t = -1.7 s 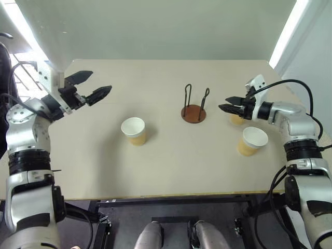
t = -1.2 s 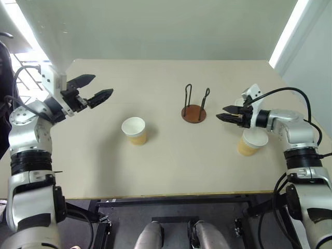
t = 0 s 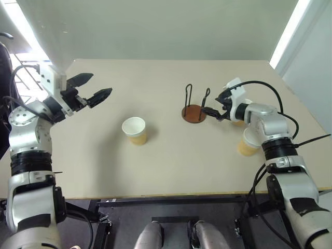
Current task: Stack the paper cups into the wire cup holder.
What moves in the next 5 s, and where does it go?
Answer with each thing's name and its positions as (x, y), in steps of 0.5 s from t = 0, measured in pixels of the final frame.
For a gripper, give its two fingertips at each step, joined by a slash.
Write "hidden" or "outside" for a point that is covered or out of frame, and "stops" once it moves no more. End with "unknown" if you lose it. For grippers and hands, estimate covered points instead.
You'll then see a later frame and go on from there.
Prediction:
wire cup holder with wooden base: (195, 107) (195, 107) (195, 107) (195, 107) (195, 107) (195, 112) (194, 118) (192, 124) (188, 128) (184, 130) (185, 130)
left gripper: (94, 74)/(113, 89) (94, 74)/(112, 88) (93, 74)/(112, 88) (93, 73)/(112, 88) (93, 73)/(111, 87) (100, 87)/(114, 102) (103, 86)/(116, 102) (103, 84)/(116, 99) (104, 82)/(117, 98) (103, 80)/(116, 96) (103, 79)/(116, 95)
right gripper: (215, 99)/(201, 109) (210, 98)/(197, 109) (205, 98)/(193, 109) (204, 100)/(194, 111) (202, 105)/(197, 110) (202, 111)/(200, 114) (201, 117)/(200, 119) (199, 123)/(198, 125) (195, 127)/(193, 129) (192, 128)/(190, 131) (193, 129)/(191, 132)

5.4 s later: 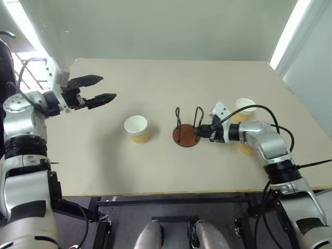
yellow and white paper cup: (242, 111) (242, 111) (242, 111) (242, 111) (243, 111) (245, 111) (246, 111) (244, 110) (234, 105) (218, 90) (195, 86)
left gripper: (103, 78)/(117, 94) (104, 78)/(117, 94) (105, 78)/(117, 94) (107, 79)/(120, 95) (115, 83)/(124, 99) (125, 82)/(131, 100) (132, 78)/(137, 98) (131, 79)/(137, 100) (132, 90)/(137, 110) (143, 92)/(147, 112) (149, 93)/(153, 113)
right gripper: (196, 129)/(194, 133) (199, 128)/(193, 137) (207, 115)/(199, 130) (221, 100)/(213, 117) (233, 100)/(227, 119) (242, 105)/(238, 123) (248, 111)/(246, 124) (246, 112)/(244, 117) (236, 107)/(234, 112) (222, 95)/(221, 101) (201, 91)/(201, 98)

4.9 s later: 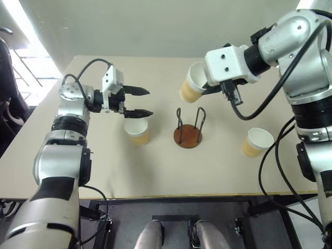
yellow and white paper cup: (196, 82) (192, 102) (191, 104) (192, 100) (195, 100) (198, 101) (191, 117) (189, 121) stops
left gripper: (150, 93)/(154, 113) (145, 92)/(149, 112) (139, 92)/(144, 112) (139, 91)/(143, 112) (137, 90)/(142, 111) (135, 89)/(140, 110) (134, 90)/(139, 109) (134, 87)/(139, 107) (123, 88)/(128, 109) (117, 94)/(122, 114) (123, 98)/(124, 121)
right gripper: (202, 87)/(201, 94) (198, 106)/(198, 112) (198, 108)/(198, 114) (198, 103)/(198, 109) (201, 104)/(201, 110) (203, 105)/(204, 111) (200, 103)/(203, 111) (216, 97)/(218, 107) (225, 102)/(227, 112) (227, 103)/(228, 113) (227, 108)/(228, 117)

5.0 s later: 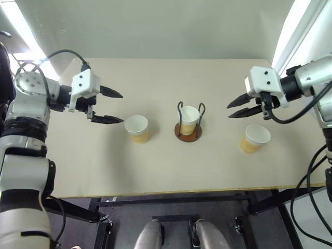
yellow and white paper cup: (136, 130) (136, 130) (136, 130) (136, 130) (136, 130) (136, 130) (138, 115) (153, 81) (169, 81) (184, 85) (189, 89)
left gripper: (123, 98)/(124, 121) (132, 98)/(131, 121) (129, 111)/(123, 133) (130, 118)/(121, 140) (137, 121)/(128, 142) (133, 130)/(131, 136) (135, 119)/(137, 123) (149, 85)/(152, 91) (164, 84)/(166, 91) (178, 86)/(180, 94) (183, 91)/(184, 98)
right gripper: (227, 108)/(228, 117) (223, 99)/(224, 108) (228, 101)/(229, 110) (228, 103)/(230, 112) (228, 103)/(230, 112) (224, 104)/(226, 113) (217, 101)/(218, 110) (222, 99)/(223, 108) (230, 93)/(231, 102) (238, 89)/(239, 99) (241, 90)/(242, 99)

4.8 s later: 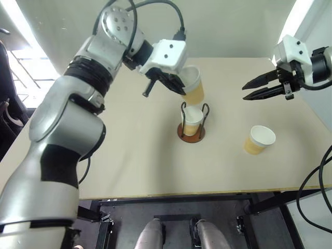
yellow and white paper cup: (191, 86) (186, 93) (187, 99) (189, 108) (188, 111) (187, 115) (186, 117) stops
yellow and white paper cup: (259, 140) (259, 140) (259, 140) (259, 140) (259, 140) (259, 140) (259, 140) (259, 140) (259, 140) (259, 137) (253, 128)
left gripper: (185, 88)/(186, 95) (181, 96)/(181, 103) (183, 102)/(181, 108) (187, 103)/(181, 114) (180, 94)/(175, 109) (173, 84)/(170, 104) (168, 76)/(165, 100) (162, 83)/(160, 106) (157, 90)/(154, 113) (153, 96)/(149, 119) (147, 97)/(144, 120)
right gripper: (242, 89)/(243, 99) (240, 90)/(241, 100) (240, 91)/(241, 101) (239, 92)/(240, 102) (246, 106)/(247, 115) (252, 120)/(255, 129) (261, 133)/(265, 142) (261, 135)/(265, 146) (260, 136)/(266, 150) (261, 137)/(264, 147) (256, 131)/(256, 137)

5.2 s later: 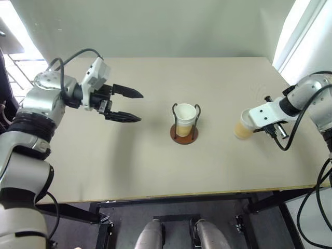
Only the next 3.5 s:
yellow and white paper cup: (250, 123) (235, 104) (217, 93) (199, 90) (193, 94) (192, 100) (189, 107) (186, 114)
left gripper: (144, 97)/(142, 119) (146, 100)/(144, 121) (148, 102)/(146, 123) (149, 102)/(147, 123) (149, 103)/(147, 124) (146, 99)/(146, 120) (147, 89)/(148, 108) (141, 66)/(146, 82)
right gripper: (253, 126)/(253, 132) (239, 108)/(240, 114) (222, 97)/(223, 104) (204, 95)/(206, 101) (198, 99)/(199, 105) (195, 95)/(197, 105) (188, 81)/(192, 100) (197, 53)/(192, 81)

